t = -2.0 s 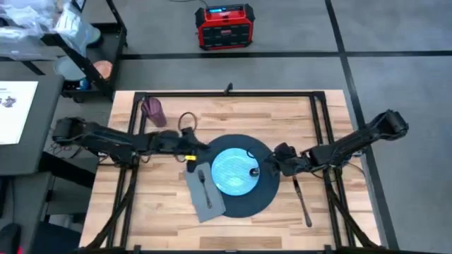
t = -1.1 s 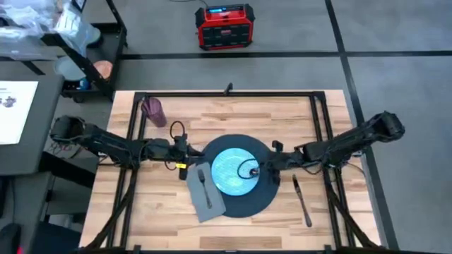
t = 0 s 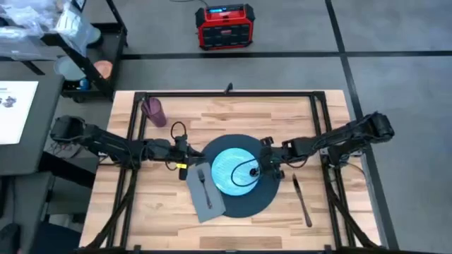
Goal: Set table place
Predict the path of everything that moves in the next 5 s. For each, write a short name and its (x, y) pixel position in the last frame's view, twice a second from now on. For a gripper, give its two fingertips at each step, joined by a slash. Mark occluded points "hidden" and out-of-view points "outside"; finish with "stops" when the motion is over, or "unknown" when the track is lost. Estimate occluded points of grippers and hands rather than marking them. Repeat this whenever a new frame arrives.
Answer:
dark round placemat: (240, 176) (239, 176) (238, 176) (238, 176) (236, 176) (233, 177) (231, 178) (230, 178) (230, 178) (229, 180) (230, 182)
light blue plate: (235, 171) (234, 171) (233, 172) (232, 172) (230, 173) (228, 173) (225, 174) (225, 174) (224, 174) (223, 176) (225, 178)
grey napkin: (205, 192) (204, 192) (203, 193) (203, 194) (201, 195) (198, 195) (196, 196) (196, 196) (195, 196) stops
metal fork: (205, 188) (204, 189) (203, 190) (203, 190) (201, 191) (198, 193) (196, 194) stops
right gripper: (257, 164)/(260, 174) (254, 166)/(256, 173) (254, 164)/(255, 171) (254, 162)/(256, 169) (252, 164)/(254, 171) (250, 167)/(251, 174) (248, 170)/(249, 177) (247, 169)/(248, 175) (249, 168)/(251, 174) stops

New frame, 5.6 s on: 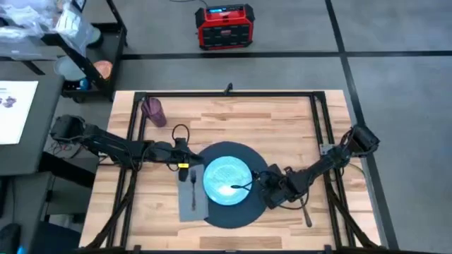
right gripper: (253, 173)/(255, 177) (251, 175)/(253, 180) (250, 178)/(252, 183) (252, 179)/(254, 186) (253, 180)/(255, 187) (248, 181)/(250, 187) (246, 183)/(248, 188) (247, 187)/(249, 192) (252, 187)/(254, 192) stops

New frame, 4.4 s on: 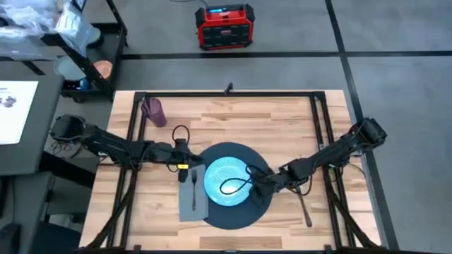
left gripper: (203, 159)/(202, 161) (203, 163)/(203, 165) (202, 167)/(202, 169) (201, 171)/(201, 173) stops
right gripper: (252, 189)/(254, 194) (254, 187)/(257, 193) (256, 184)/(260, 190) (258, 186)/(261, 192) (256, 185)/(259, 191) (256, 186)/(259, 191) (257, 186)/(259, 192) (257, 187)/(260, 193) (259, 186)/(262, 193) (263, 185)/(267, 192) (277, 186)/(280, 193)

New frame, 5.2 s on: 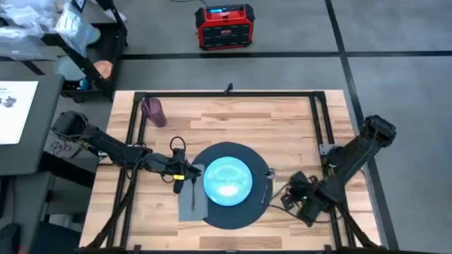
right gripper: (285, 186)/(288, 193) (287, 176)/(290, 185) (275, 173)/(278, 181) (269, 171)/(272, 179) (266, 171)/(269, 178) (265, 171)/(268, 177) stops

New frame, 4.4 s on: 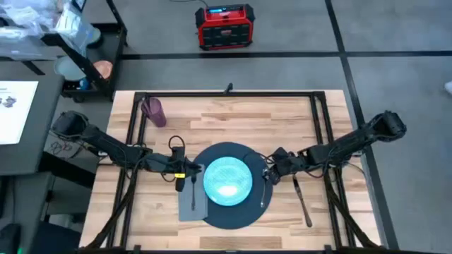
right gripper: (264, 173)/(267, 179) (263, 173)/(266, 179) (262, 173)/(265, 179) (267, 169)/(270, 176) (281, 178)/(286, 187) (295, 197)/(301, 207) (297, 200)/(304, 210) (296, 197)/(304, 206) (296, 188)/(305, 197) (300, 201)/(309, 207) (298, 203)/(307, 205)

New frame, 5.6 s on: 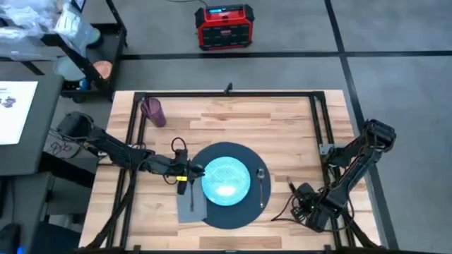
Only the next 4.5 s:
table knife: (299, 200) (298, 193) (295, 193) (295, 193) (295, 192) (292, 188) (288, 185) stops
right gripper: (297, 202)/(302, 201) (299, 198)/(303, 197) (295, 197)/(299, 195) (296, 198)/(300, 197) (296, 198)/(301, 197) (294, 195)/(299, 193) (292, 194)/(296, 192) (290, 194)/(294, 192) (292, 198)/(297, 196) (292, 200)/(297, 198)

